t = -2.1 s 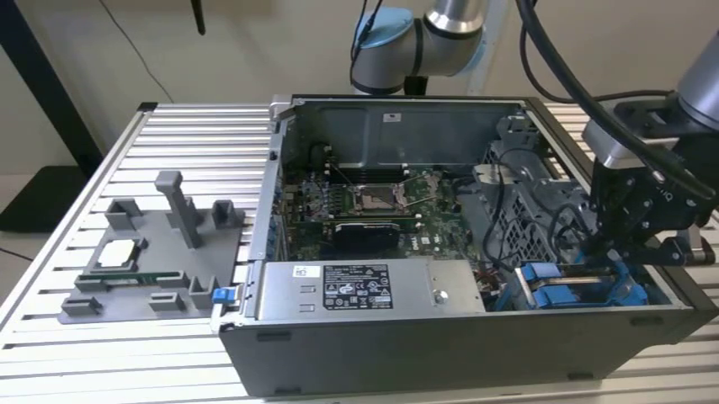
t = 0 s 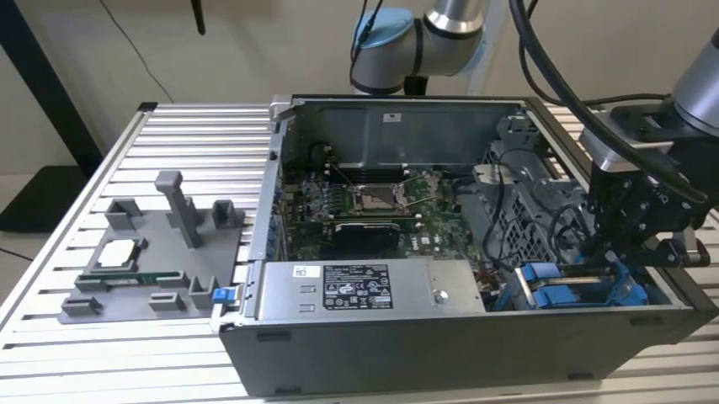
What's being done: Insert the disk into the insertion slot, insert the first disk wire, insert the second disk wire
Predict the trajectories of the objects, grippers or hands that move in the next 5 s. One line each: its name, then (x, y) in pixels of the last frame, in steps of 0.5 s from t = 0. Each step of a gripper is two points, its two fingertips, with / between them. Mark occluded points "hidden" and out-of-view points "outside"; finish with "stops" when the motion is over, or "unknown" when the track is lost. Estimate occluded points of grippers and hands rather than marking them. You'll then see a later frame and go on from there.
gripper: (597, 257)/(597, 257) (597, 258)/(597, 258) (596, 260)/(596, 260) (595, 261)/(595, 261) (582, 222)/(626, 289) (585, 217)/(630, 285) (588, 212)/(634, 281) (591, 206)/(639, 274) (596, 198)/(645, 266) (597, 191)/(647, 258) (600, 188)/(650, 255)

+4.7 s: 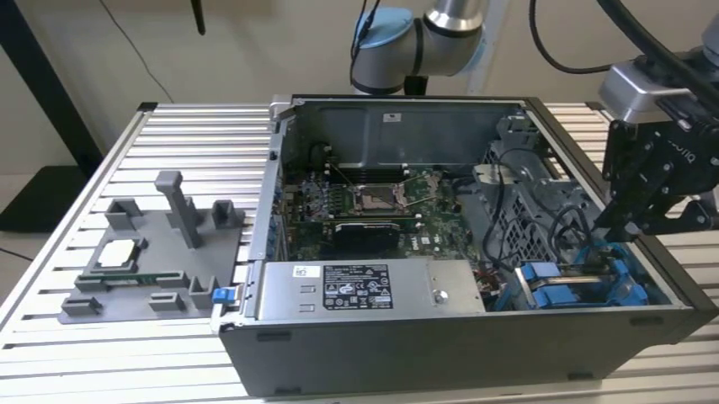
gripper: (597, 189)/(646, 256) (603, 188)/(654, 254) (612, 187)/(663, 253) (617, 187)/(670, 253) (622, 186)/(675, 252) (624, 187)/(677, 253) (623, 189)/(676, 254) (622, 190)/(675, 255) (622, 191)/(674, 256) (621, 192)/(673, 257) (636, 230)/(636, 230)

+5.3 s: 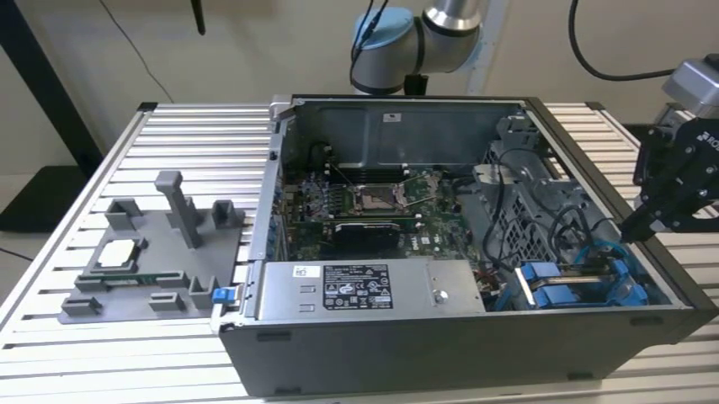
black disk wire: (575, 228) (575, 228) (575, 228) (574, 228) (572, 226) (570, 224) (567, 224) (564, 223) stops
gripper: (636, 230)/(636, 230) (636, 230)/(636, 230) (635, 229)/(635, 229) (631, 225)/(631, 225) (623, 221)/(623, 221) (615, 218)/(615, 218) (604, 216)/(604, 216) (592, 215)/(592, 215) (581, 216)/(581, 216) (578, 218)/(578, 218) (580, 224)/(580, 224)

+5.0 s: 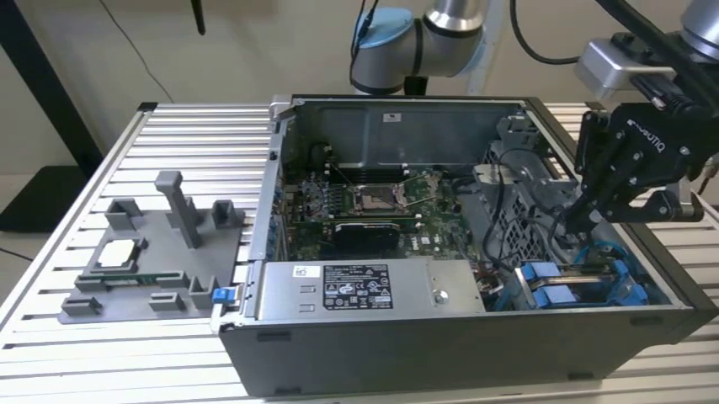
gripper: (580, 224)/(580, 224) (581, 229)/(581, 229) (582, 232)/(582, 232) (582, 233)/(582, 233) (583, 236)/(583, 236) (586, 239)/(586, 239) (587, 245)/(587, 245) (587, 250)/(587, 250) stops

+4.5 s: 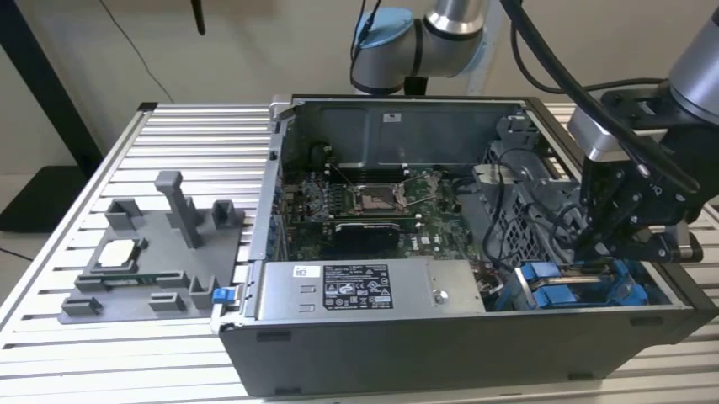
gripper: (588, 250)/(588, 250) (589, 251)/(589, 251) (589, 253)/(589, 253) (589, 254)/(589, 254) (589, 255)/(589, 255) (588, 256)/(588, 256) (587, 256)/(587, 256) (586, 256)/(586, 256) (585, 257)/(585, 257) (584, 258)/(584, 258) (578, 245)/(593, 272)

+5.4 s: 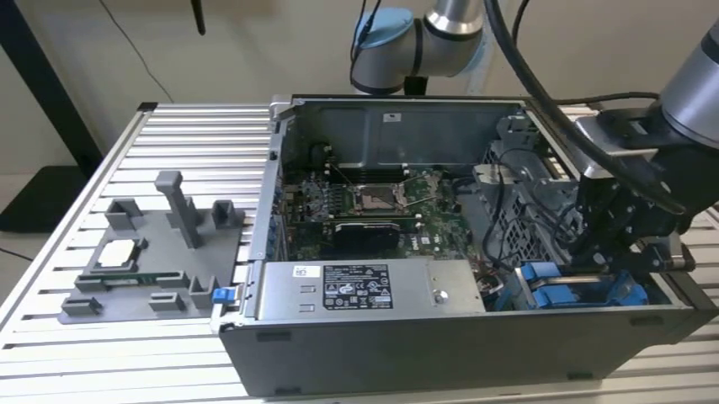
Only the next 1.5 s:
gripper: (572, 218)/(613, 288) (581, 204)/(625, 275) (588, 192)/(635, 264) (595, 181)/(645, 253)

